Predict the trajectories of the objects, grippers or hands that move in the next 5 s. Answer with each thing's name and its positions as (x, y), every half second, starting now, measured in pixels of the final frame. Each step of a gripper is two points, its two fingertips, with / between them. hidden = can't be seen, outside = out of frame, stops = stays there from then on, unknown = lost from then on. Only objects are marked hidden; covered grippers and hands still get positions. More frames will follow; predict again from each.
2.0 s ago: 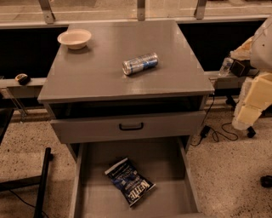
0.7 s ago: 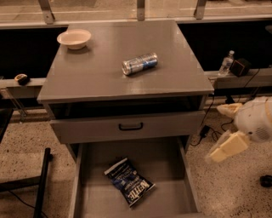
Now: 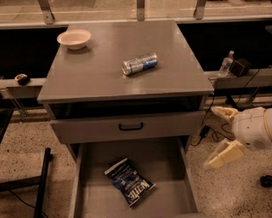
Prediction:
robot gripper: (211, 109)/(204, 166) (190, 123)/(179, 177) (171, 133)/(161, 185) (161, 138)/(152, 189) (158, 143)/(149, 194) (150, 156)/(142, 205) (144, 167)/(136, 213) (144, 166)/(135, 212) (142, 165)/(136, 209) (138, 172)/(134, 205) (135, 180)/(133, 199)

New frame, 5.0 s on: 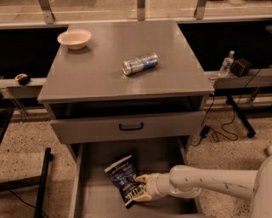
blue chip bag: (127, 181) (127, 179) (129, 175) (134, 171) (139, 158) (145, 142) (161, 115) (163, 107) (171, 85) (174, 61) (178, 41)
robot gripper: (135, 180)/(133, 199) (133, 181)/(131, 195) (136, 180)/(133, 192) (140, 178)/(137, 190) (145, 167)/(142, 179) (151, 152)/(147, 165) (165, 126)/(160, 138) (167, 120)/(161, 132) (173, 102)/(164, 114) (174, 79)/(165, 92) (177, 55)/(168, 69)

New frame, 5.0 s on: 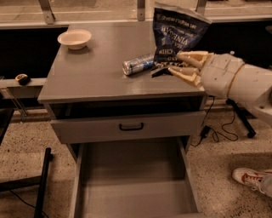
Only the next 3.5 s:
blue chip bag: (178, 41) (175, 43) (193, 60) (189, 60) (185, 59) (182, 60) (181, 61) (180, 65)
robot gripper: (177, 55)/(168, 69) (175, 55)/(168, 68) (193, 69)/(185, 78) (189, 67)/(181, 77) (185, 66)/(177, 75) (182, 65)/(174, 74) (182, 66)/(174, 75) (182, 63)/(170, 80)

